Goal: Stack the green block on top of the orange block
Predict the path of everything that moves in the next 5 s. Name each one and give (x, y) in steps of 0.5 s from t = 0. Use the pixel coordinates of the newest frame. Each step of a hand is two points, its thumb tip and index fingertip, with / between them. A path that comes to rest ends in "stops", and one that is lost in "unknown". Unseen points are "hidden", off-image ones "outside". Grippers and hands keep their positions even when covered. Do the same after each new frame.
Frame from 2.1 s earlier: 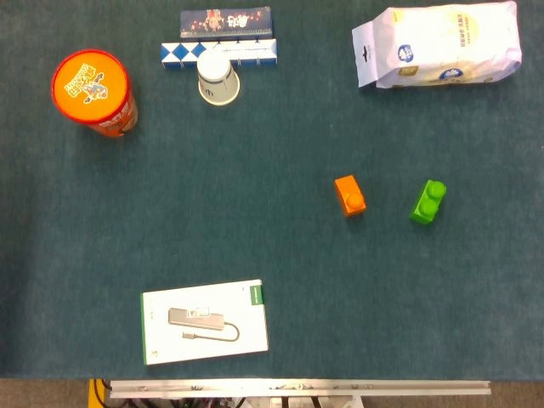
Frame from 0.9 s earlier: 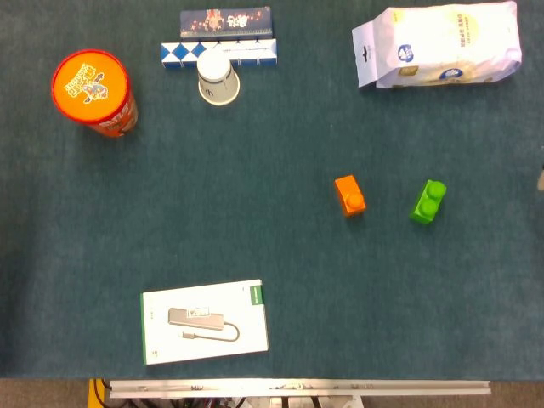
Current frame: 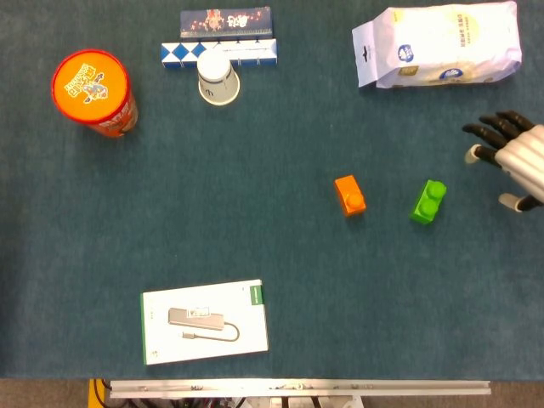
green block: (428, 202) (428, 202) (428, 202) (428, 202) (428, 202) (430, 203) (431, 200) (425, 192) (416, 181) (403, 171) (389, 173)
five-fingered robot hand: (501, 198)/(468, 161) (483, 196)/(446, 165) (458, 198)/(418, 172) (444, 208)/(401, 184) (443, 210)/(405, 188) (444, 209)/(415, 192) (443, 206)/(421, 191) (437, 198)/(415, 183) (428, 187)/(405, 170) (415, 178)/(394, 158) (400, 182)/(382, 160)

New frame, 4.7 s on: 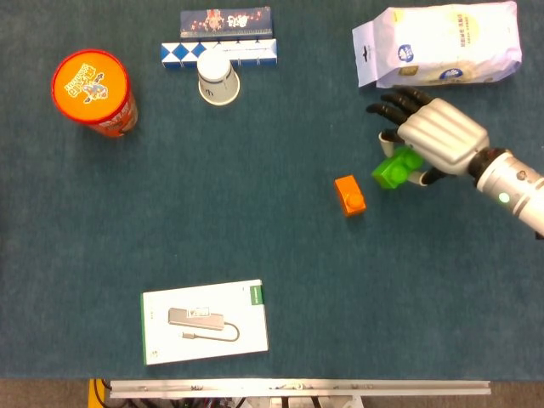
green block: (398, 167) (384, 176) (377, 180) (375, 181) (373, 186) (376, 189) (373, 193) (372, 194) stops
five-fingered robot hand: (410, 176)/(389, 155) (394, 186)/(377, 164) (384, 190)/(371, 167) (381, 192)/(369, 169) (378, 196)/(367, 173) (381, 199)/(371, 177) (380, 201)/(368, 180) stops

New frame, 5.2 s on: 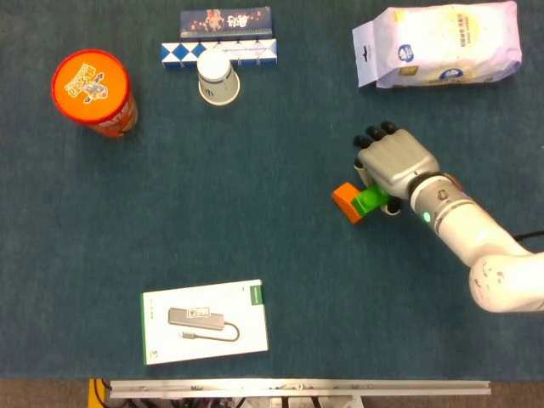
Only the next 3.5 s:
five-fingered robot hand: (382, 207)/(368, 185) (383, 208)/(370, 186) (379, 209)/(364, 188) (377, 210)/(347, 173) (384, 206)/(350, 163) (414, 194)/(376, 143) (493, 194)/(466, 129) outside

